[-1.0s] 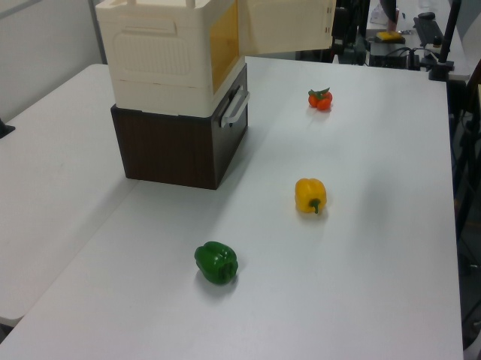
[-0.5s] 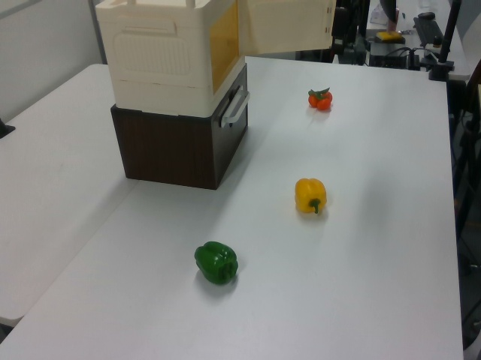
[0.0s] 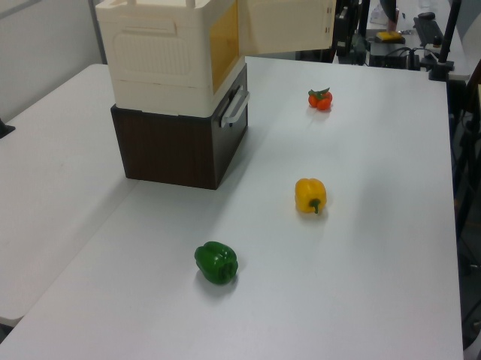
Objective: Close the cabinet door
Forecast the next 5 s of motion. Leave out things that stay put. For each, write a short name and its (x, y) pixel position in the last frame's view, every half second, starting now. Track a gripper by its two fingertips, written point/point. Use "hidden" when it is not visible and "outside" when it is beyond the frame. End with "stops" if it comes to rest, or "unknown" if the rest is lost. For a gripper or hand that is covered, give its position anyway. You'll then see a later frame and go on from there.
cream cabinet door with orange handle: (290, 22) (290, 22) (290, 22) (290, 22) (290, 22) (291, 24) (286, 32) (272, 40) (250, 45) (229, 46) (228, 45)
gripper: (346, 51)/(342, 57) (343, 51)/(342, 51) outside outside outside (309, 9)/(309, 9) (298, 29)/(298, 28) (272, 31)/(272, 31) (249, 25)/(249, 25) (235, 22)/(235, 22) (230, 26)/(230, 25)

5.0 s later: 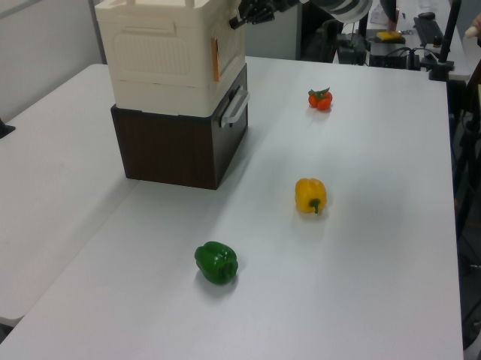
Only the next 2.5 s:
gripper: (230, 26)/(230, 26) (239, 28)/(238, 28) (288, 43)/(280, 41) (357, 36)/(346, 37) (378, 31)/(365, 35) (360, 50)/(346, 62)

